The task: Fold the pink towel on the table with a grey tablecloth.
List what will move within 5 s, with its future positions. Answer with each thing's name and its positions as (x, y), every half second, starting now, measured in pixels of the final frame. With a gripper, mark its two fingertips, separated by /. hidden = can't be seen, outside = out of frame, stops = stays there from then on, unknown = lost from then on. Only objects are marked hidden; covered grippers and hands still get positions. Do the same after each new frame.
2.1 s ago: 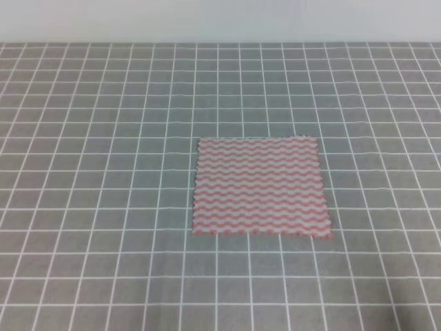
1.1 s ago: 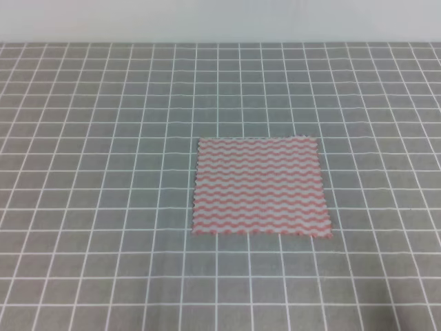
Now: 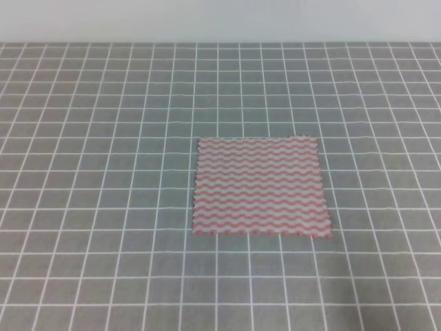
left gripper: outside outside (7, 208)/(3, 200) (61, 193)/(51, 181) (115, 178)/(100, 162) (147, 169)/(129, 150) (147, 169)/(129, 150) (147, 169)/(129, 150) (147, 169)/(129, 150) (147, 169)/(129, 151) (147, 175)/(129, 152)
right gripper: outside outside (431, 225)/(411, 200) (392, 224)/(376, 200) (352, 223)/(341, 199) (328, 226)/(320, 203) (322, 229)/(315, 205) (322, 235)/(314, 209) (321, 236)/(312, 209) (316, 233)/(304, 209) (315, 222)/(301, 200)

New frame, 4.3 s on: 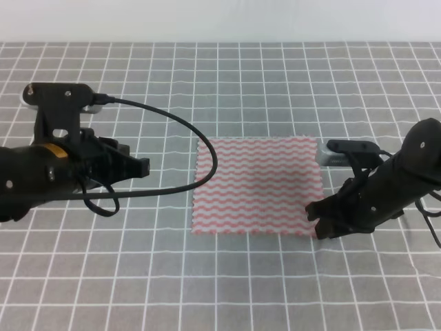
pink and white wavy-striped towel: (260, 187) (258, 186) (257, 182) (256, 181) (254, 178) (252, 175) (252, 175) (252, 175) (252, 173) (252, 171) (253, 169)
left gripper: (147, 169)/(129, 150) (147, 170)/(129, 151) (145, 184)/(130, 154) (172, 200)/(167, 177) (194, 244)/(205, 217) (205, 255)/(216, 230) (218, 266)/(234, 241) (224, 266)/(236, 241) (219, 258)/(225, 241) (215, 246)/(220, 238) (215, 231)/(220, 225)
right gripper: (319, 236)/(308, 211) (311, 229)/(298, 205) (322, 211)/(307, 191) (322, 205)/(307, 187) (318, 190)/(304, 174) (315, 178)/(302, 163) stops

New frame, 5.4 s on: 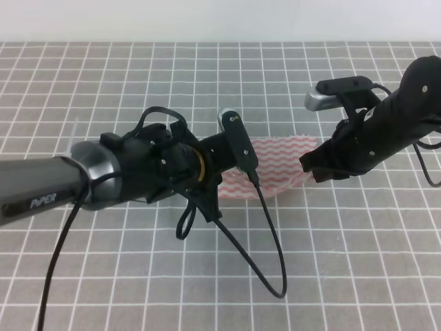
pink and white wavy-striped towel: (253, 167) (254, 168) (257, 166) (258, 165) (259, 164) (259, 163) stops
left gripper: (214, 219)/(219, 213) (216, 217)/(222, 212) (216, 206)/(222, 201) (218, 203)/(224, 198) (218, 198)/(224, 193) (218, 195)/(225, 190) (218, 192)/(225, 187) (218, 190)/(225, 184) (216, 188)/(223, 182) (214, 185)/(220, 179) (211, 182)/(217, 176)
right gripper: (317, 180)/(302, 164) (316, 176)/(302, 162) (313, 174)/(300, 161) (313, 170)/(298, 159) (312, 168)/(297, 157) (312, 165)/(297, 154) (313, 162)/(297, 152) (313, 160)/(298, 150) (312, 160)/(296, 150) (309, 156)/(293, 145) (308, 158)/(292, 147)

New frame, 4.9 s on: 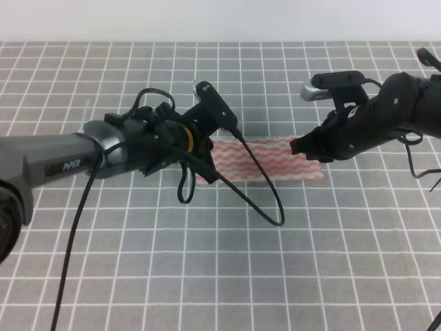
left gripper: (212, 182)/(217, 177) (211, 182)/(216, 176) (208, 179)/(212, 164) (204, 167)/(204, 140) (203, 138)/(198, 116) (223, 162)/(227, 155) (221, 176)/(226, 169) stops
right gripper: (308, 158)/(292, 147) (308, 157)/(292, 147) (309, 153)/(292, 141) (313, 147)/(296, 133) (320, 150)/(310, 133) (315, 159)/(308, 139) (309, 164)/(302, 143) (304, 164)/(298, 143) (307, 164)/(299, 142) (310, 167)/(301, 143) (311, 167)/(300, 143)

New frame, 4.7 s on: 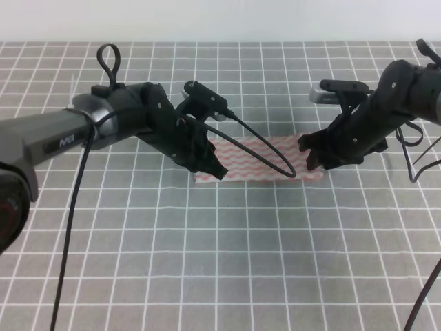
pink and white wavy-striped towel: (258, 159) (258, 159) (254, 159) (250, 159) (245, 159) (239, 159) (234, 159) (230, 160) (227, 160) (223, 160) (220, 160)
left gripper: (221, 178)/(226, 171) (221, 178)/(226, 171) (221, 178)/(226, 171) (221, 178)/(226, 171) (214, 159)/(219, 151) (207, 140)/(212, 132) (201, 121)/(205, 112) (195, 118)/(200, 110) (190, 115)/(195, 107) (185, 112)/(189, 104) (185, 112)/(189, 104)
right gripper: (309, 168)/(300, 143) (312, 167)/(300, 143) (305, 160)/(294, 136) (298, 153)/(289, 128) (283, 149)/(275, 125) (269, 145)/(262, 122) (255, 141)/(249, 119) (241, 146)/(235, 124) (227, 150)/(222, 129) (214, 155)/(209, 134) (207, 154)/(204, 132)

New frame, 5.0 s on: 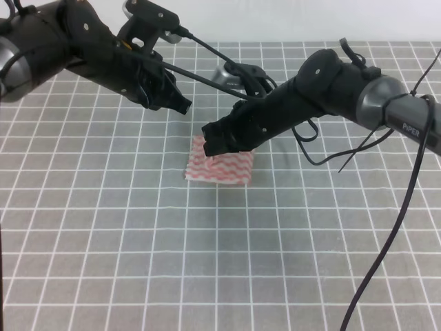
left gripper: (185, 112)/(189, 104) (182, 112)/(186, 103) (180, 111)/(184, 102) (179, 111)/(184, 102) (179, 112)/(184, 103) (179, 112)/(184, 103) (179, 112)/(184, 103) (181, 113)/(186, 104) (184, 119)/(190, 109) (188, 142)/(194, 132) (192, 164)/(198, 154)
right gripper: (207, 154)/(204, 132) (204, 153)/(201, 132) (201, 151)/(199, 130) (201, 152)/(198, 131) (201, 156)/(198, 135) (198, 157)/(197, 136) (196, 159)/(196, 138) (207, 157)/(207, 135) (224, 153)/(221, 130) (225, 157)/(222, 135) (227, 161)/(223, 139)

